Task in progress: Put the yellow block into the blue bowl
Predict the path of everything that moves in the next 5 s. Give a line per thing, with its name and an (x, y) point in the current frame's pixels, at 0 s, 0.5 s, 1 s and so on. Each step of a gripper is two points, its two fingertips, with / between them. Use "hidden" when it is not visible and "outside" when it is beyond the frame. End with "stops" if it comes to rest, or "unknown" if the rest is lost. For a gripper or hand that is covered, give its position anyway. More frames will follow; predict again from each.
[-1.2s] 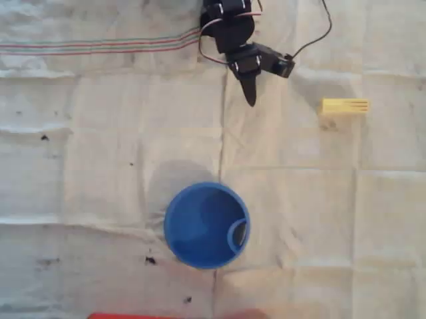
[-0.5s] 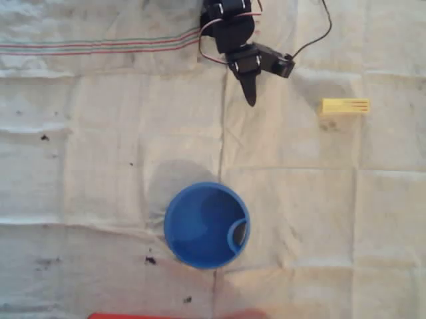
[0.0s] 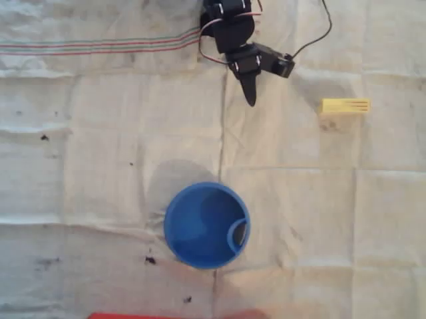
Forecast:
gripper: (251, 107)/(251, 107) (259, 104)/(259, 104) (286, 97)/(286, 97) (343, 142)/(343, 142) (347, 118)/(347, 118) (332, 111)/(332, 111) (338, 104)/(339, 100) (341, 100)/(350, 74) (348, 113)/(356, 89) (346, 112)/(353, 89) (347, 124)/(349, 119)

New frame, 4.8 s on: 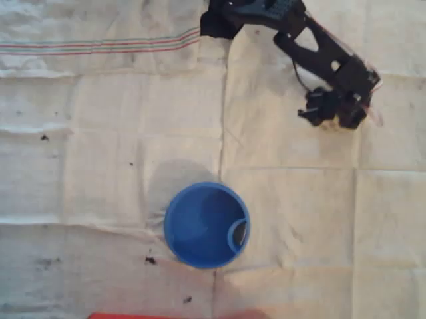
yellow block: (343, 108) (343, 121) (345, 136) (309, 160) (248, 190) (218, 222) (208, 227) (217, 238) stops
gripper: (349, 121)/(354, 106) (349, 126)/(352, 121) (360, 140)/(365, 137) (295, 167)/(302, 167) (244, 190)/(249, 193) (213, 225)/(218, 228) (194, 230)/(207, 239) (217, 202)/(221, 204) (249, 144)/(249, 144) (267, 70)/(267, 70) (261, 87)/(261, 87)

